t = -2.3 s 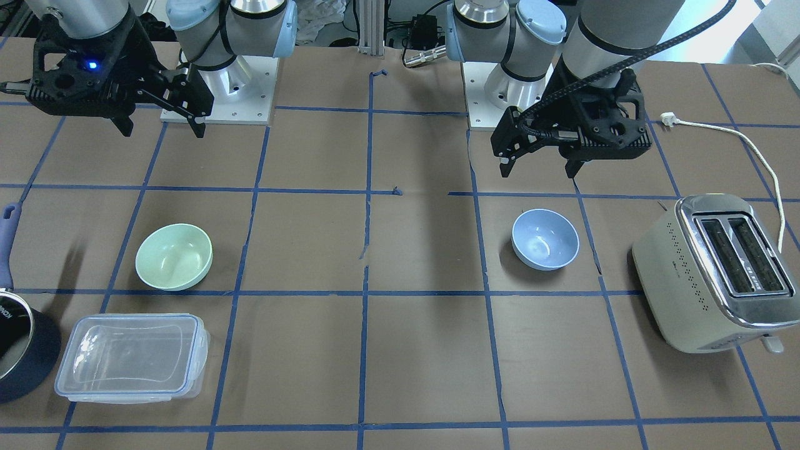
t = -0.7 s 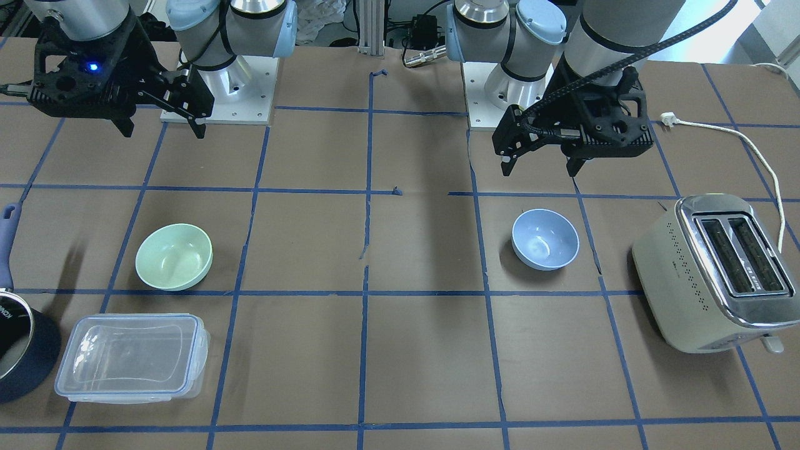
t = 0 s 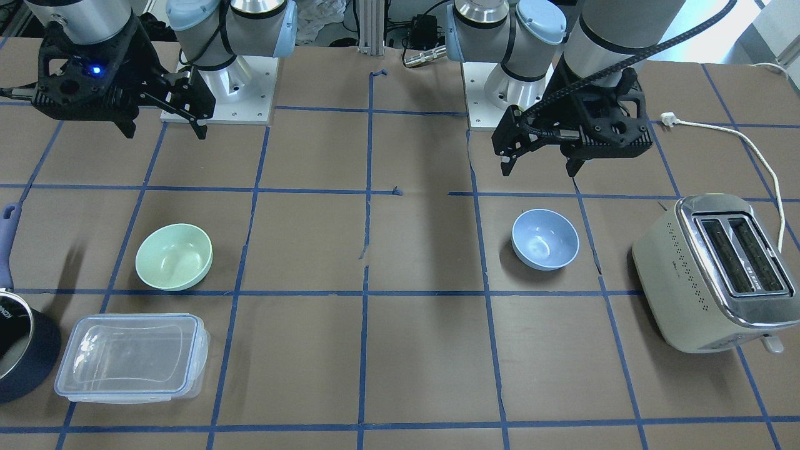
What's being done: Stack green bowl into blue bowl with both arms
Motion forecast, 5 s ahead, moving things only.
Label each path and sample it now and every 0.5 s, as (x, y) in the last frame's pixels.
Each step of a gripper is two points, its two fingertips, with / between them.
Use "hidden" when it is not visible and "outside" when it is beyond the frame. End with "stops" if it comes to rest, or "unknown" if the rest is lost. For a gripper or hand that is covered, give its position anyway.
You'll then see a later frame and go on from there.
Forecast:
blue bowl: (545, 239) (545, 239) (545, 239) (545, 239) (545, 239) (545, 239) (545, 239) (546, 240) (544, 242) (512, 249) (462, 260)
robot's left gripper: (568, 168)/(508, 170) (568, 168)/(508, 170) (568, 168)/(508, 170) (567, 168)/(507, 170) (554, 177)/(499, 178) (551, 192)/(502, 193) (545, 221)/(501, 220) (530, 233)/(502, 231) (516, 235)/(514, 235) (480, 239)/(477, 239) (413, 230)/(411, 230)
robot's right gripper: (202, 136)/(136, 135) (203, 136)/(137, 135) (203, 137)/(137, 135) (203, 150)/(138, 149) (212, 208)/(153, 207) (216, 235)/(163, 233) (220, 247)/(171, 244) (226, 253)/(180, 250) (231, 255)/(187, 252) (211, 255)/(193, 253) (198, 255)/(195, 255)

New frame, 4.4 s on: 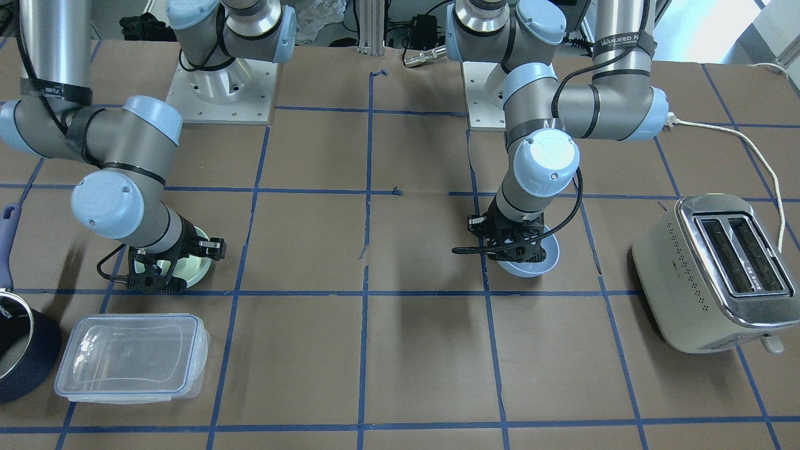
green bowl: (174, 256) (161, 255) (149, 254) (137, 253) (136, 254) (134, 255) (142, 258) (182, 266) (243, 277) (285, 280) (313, 277)
blue bowl: (525, 246) (475, 257) (425, 268) (379, 278) (372, 281) (365, 284) stops
robot's left gripper: (494, 239)/(492, 239) (430, 233)/(428, 233) (376, 232)/(373, 231) (349, 265)/(346, 265) (346, 271)/(336, 269) (367, 259)/(321, 250) (419, 220)/(363, 213) (496, 175)/(439, 171) (542, 161)/(484, 162) stops
robot's right gripper: (218, 255)/(190, 253) (201, 256)/(197, 255) (188, 254)/(185, 254) (178, 257)/(175, 257) (176, 258)/(173, 258) (175, 259)/(172, 259) (177, 264)/(173, 263) (218, 270)/(214, 269) (286, 278)/(283, 278) (357, 296)/(354, 295) (380, 294)/(377, 293)

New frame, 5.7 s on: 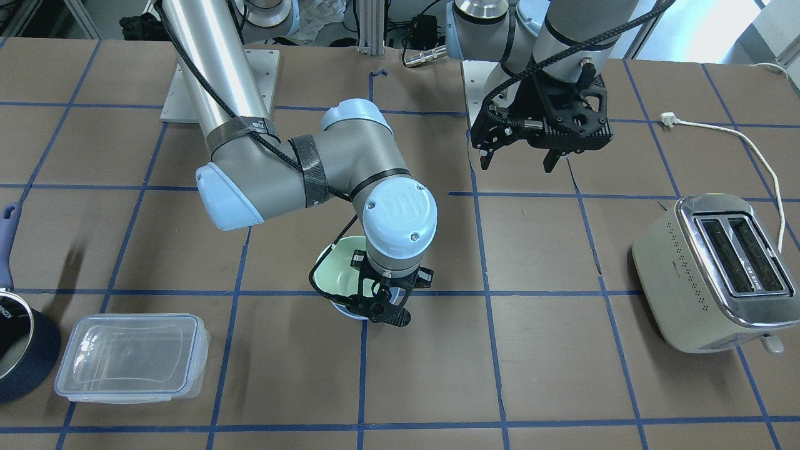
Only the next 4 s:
green bowl: (350, 273) (359, 279) stops
robot's right gripper: (391, 280)/(388, 279) (393, 278)/(390, 277) (406, 282)/(374, 273) (370, 290)/(318, 273) (293, 259)/(237, 248) (215, 210)/(156, 205) (195, 169)/(133, 163) (207, 151)/(143, 146) (208, 148)/(145, 144)

